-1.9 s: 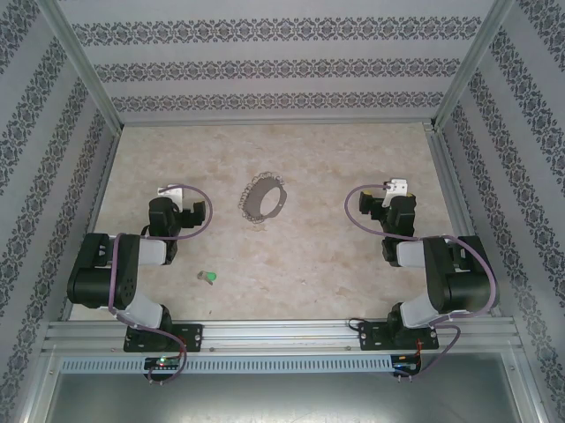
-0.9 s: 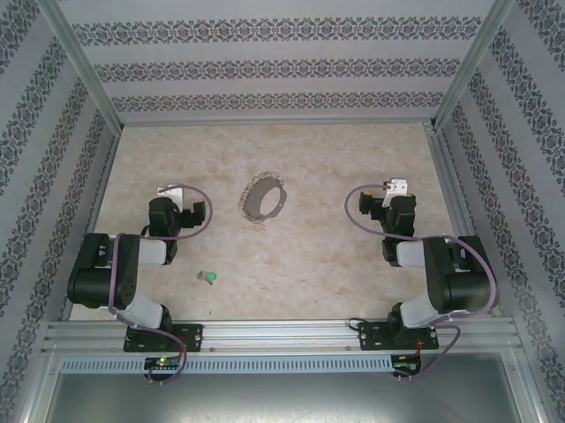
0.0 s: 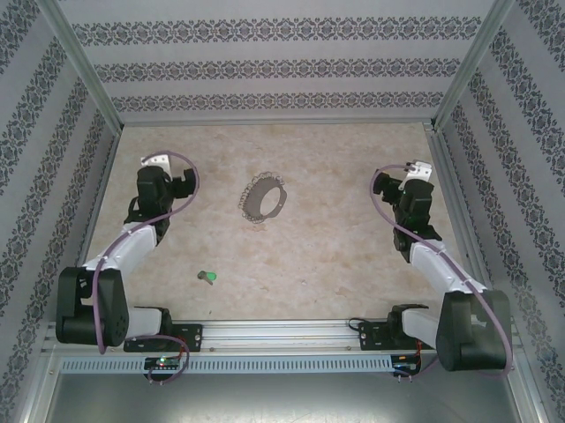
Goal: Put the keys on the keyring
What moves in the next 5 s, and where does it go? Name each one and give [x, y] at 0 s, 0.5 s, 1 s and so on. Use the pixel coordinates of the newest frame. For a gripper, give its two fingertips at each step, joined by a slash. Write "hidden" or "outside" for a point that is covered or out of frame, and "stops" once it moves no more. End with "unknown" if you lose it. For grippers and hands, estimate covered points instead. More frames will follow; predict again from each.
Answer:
robot's left gripper: [159, 174]/[190, 171] [210, 186]/[236, 180] [253, 188]/[275, 188] [268, 177]/[286, 181] [245, 194]/[266, 195] [205, 241]/[228, 233] [218, 226]/[238, 222] [263, 192]/[280, 196] [281, 179]/[292, 184] stops
robot's right gripper: [383, 171]/[414, 180] [354, 194]/[375, 201] [335, 205]/[357, 211] [331, 209]/[351, 217] [312, 219]/[331, 222] [303, 224]/[322, 227] [303, 221]/[322, 223] [312, 212]/[331, 217] stops

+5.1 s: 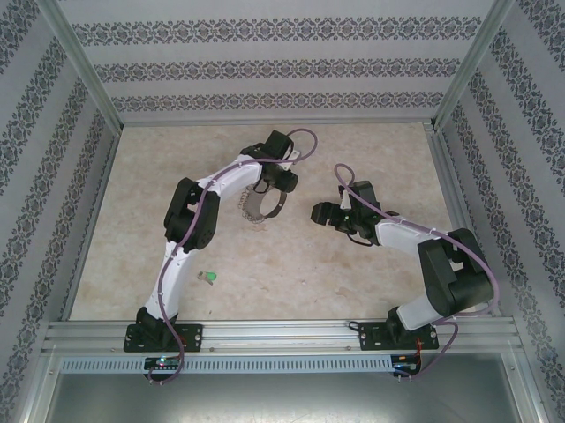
robot's left gripper: [280, 180]/[290, 185] [279, 180]/[289, 185] [275, 181]/[285, 187] [273, 184]/[281, 191] [277, 180]/[284, 186] [277, 184]/[284, 190] [280, 181]/[286, 187] [279, 182]/[286, 188] [281, 183]/[288, 189] [282, 187]/[284, 188] [284, 191]/[284, 192]

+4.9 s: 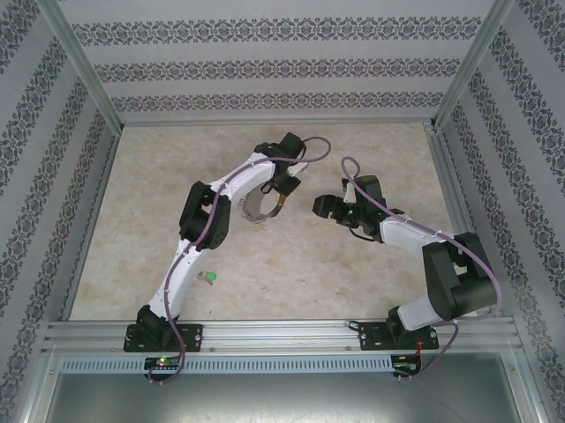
metal plate with keyrings: [262, 197] [261, 199] [261, 199] [261, 199] [261, 199] [262, 200] [266, 207] [272, 229] [274, 236] stops
robot's left gripper: [284, 189]/[284, 189] [286, 203]/[287, 203] [277, 195]/[289, 202] [269, 180]/[286, 189] [272, 200]/[288, 207] [271, 208]/[287, 214] [273, 222]/[289, 228] [278, 241]/[295, 248] [291, 223]/[308, 233] [296, 215]/[304, 223] [296, 221]/[302, 226]
robot's right gripper: [315, 206]/[333, 213] [315, 206]/[333, 213] [316, 209]/[333, 215] [315, 206]/[332, 213] [315, 206]/[332, 213] [315, 204]/[333, 211] [316, 201]/[333, 208] [317, 203]/[334, 210] [317, 204]/[335, 211] [325, 211]/[342, 219] [325, 211]/[342, 219]

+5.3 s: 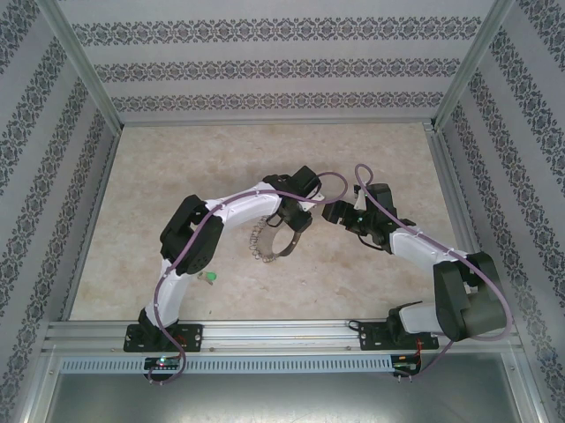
metal plate with keyrings: [275, 237] [275, 237] [274, 236] [274, 235] [274, 235] [274, 234] [275, 236] [276, 240] [279, 227] [292, 210] [299, 203]
robot's left gripper: [296, 220]/[302, 225] [294, 220]/[300, 225] [294, 217]/[299, 222] [292, 216]/[299, 223] [293, 215]/[297, 220] [295, 215]/[295, 215] [297, 213]/[297, 214] [300, 217]/[300, 217] [294, 200]/[295, 200] [294, 186]/[294, 186] [299, 179]/[299, 179]
robot's right gripper: [325, 211]/[342, 219] [325, 211]/[342, 219] [325, 211]/[342, 219] [325, 211]/[342, 219] [325, 211]/[342, 219] [325, 211]/[342, 219] [324, 211]/[342, 219] [320, 208]/[333, 211] [319, 202]/[327, 202] [311, 180]/[315, 179] [306, 178]/[309, 176]

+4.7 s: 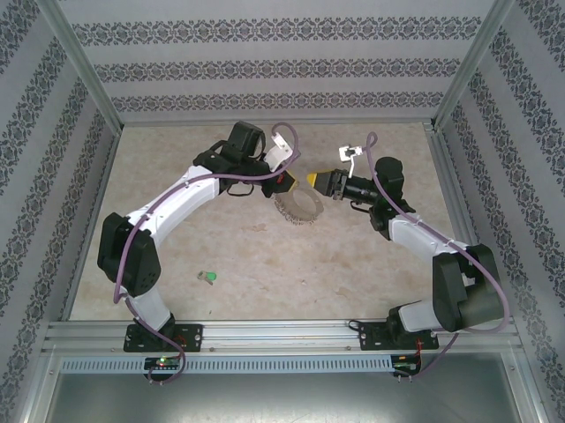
metal plate with keyrings: [298, 203] [300, 203] [302, 204] [303, 205] [302, 204] [305, 194] [308, 190] [304, 192] [304, 193] [303, 195] [302, 198]
robot's left gripper: [295, 183]/[296, 183] [299, 179]/[299, 179] [300, 177]/[300, 177] [301, 177]/[301, 177] [300, 174]/[300, 175] [278, 142]/[288, 150] [290, 157]/[294, 161] [300, 164]/[303, 168] [305, 168]/[306, 170] [305, 167]/[307, 168] [306, 165]/[306, 165]

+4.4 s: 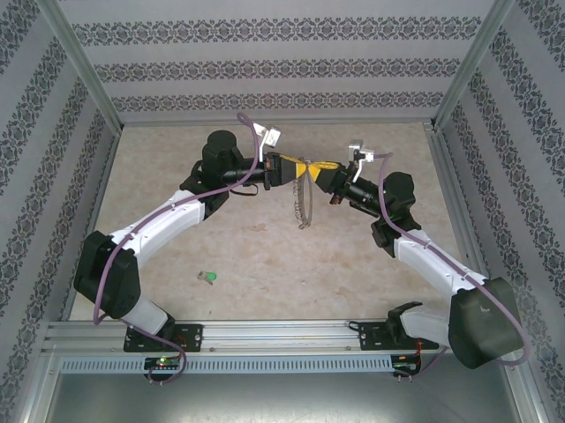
metal plate with keyrings: [303, 194] [302, 197] [302, 201] [302, 205] [300, 210] [301, 207] [304, 197] [305, 188] [306, 183] [306, 185] [302, 184]
robot's left gripper: [305, 167]/[306, 168] [306, 165]/[306, 166] [305, 171]/[305, 171] [301, 176]/[302, 176] [302, 183]/[302, 183] [302, 184]/[302, 184] [287, 158]/[293, 163] [296, 154]/[298, 157] [304, 161]/[306, 163] [302, 158]/[306, 162] [300, 158]/[304, 162]
robot's right gripper: [310, 167]/[310, 167] [310, 167]/[310, 166] [318, 164]/[324, 158] [322, 167]/[326, 163] [308, 183]/[309, 180] [306, 185]/[306, 184] [309, 176]/[309, 176] [312, 162]/[312, 161] [312, 158]/[312, 157] stops

